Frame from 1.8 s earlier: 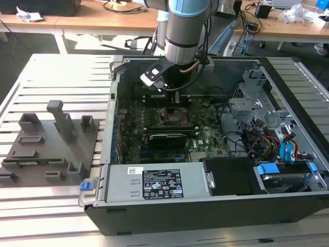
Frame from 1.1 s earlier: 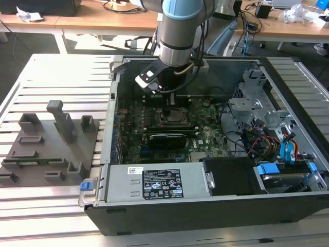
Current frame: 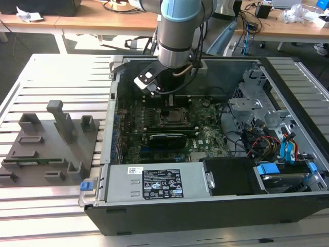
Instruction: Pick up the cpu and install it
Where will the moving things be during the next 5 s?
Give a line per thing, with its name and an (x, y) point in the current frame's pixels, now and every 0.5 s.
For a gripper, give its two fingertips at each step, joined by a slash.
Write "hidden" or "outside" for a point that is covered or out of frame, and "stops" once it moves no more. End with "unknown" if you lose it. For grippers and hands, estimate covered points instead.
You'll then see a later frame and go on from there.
gripper: (165, 115)/(165, 114) (167, 115)/(167, 115) (169, 114)/(169, 114) (171, 113)/(171, 113) (172, 110)/(172, 109) (172, 107)/(172, 106) stops

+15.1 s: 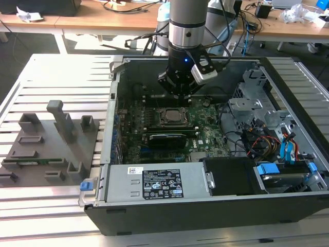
gripper: (180, 105)/(180, 105) (180, 105)/(180, 105) (181, 105)/(180, 105) (181, 104)/(181, 104) (177, 105)/(177, 105) (177, 105)/(177, 105) (177, 104)/(177, 104) (177, 104)/(177, 104) (175, 104)/(175, 104) (173, 104)/(172, 104) (171, 104)/(171, 104)

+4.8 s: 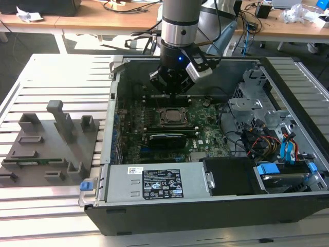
gripper: (171, 104)/(171, 104) (170, 104)/(170, 104) (168, 104)/(167, 104) (160, 103)/(160, 103) (156, 101)/(156, 101) (153, 99)/(152, 99) (150, 97)/(149, 97) (151, 96)/(151, 96) (153, 97)/(153, 97) (156, 97)/(155, 97) (157, 97)/(157, 97)

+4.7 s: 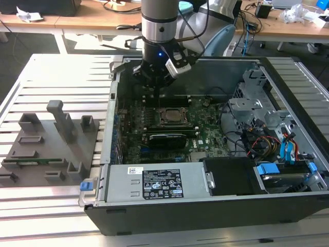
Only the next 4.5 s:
metal CPU socket lever: (159, 101) (162, 102) (166, 103) (169, 103) stops
gripper: (156, 97)/(156, 97) (157, 97)/(157, 97) (159, 97)/(159, 97) (160, 97)/(160, 97) (160, 95)/(160, 95) (160, 96)/(160, 96) (161, 97)/(161, 97) (163, 98)/(163, 98) (165, 100)/(165, 100) (166, 101)/(166, 101)

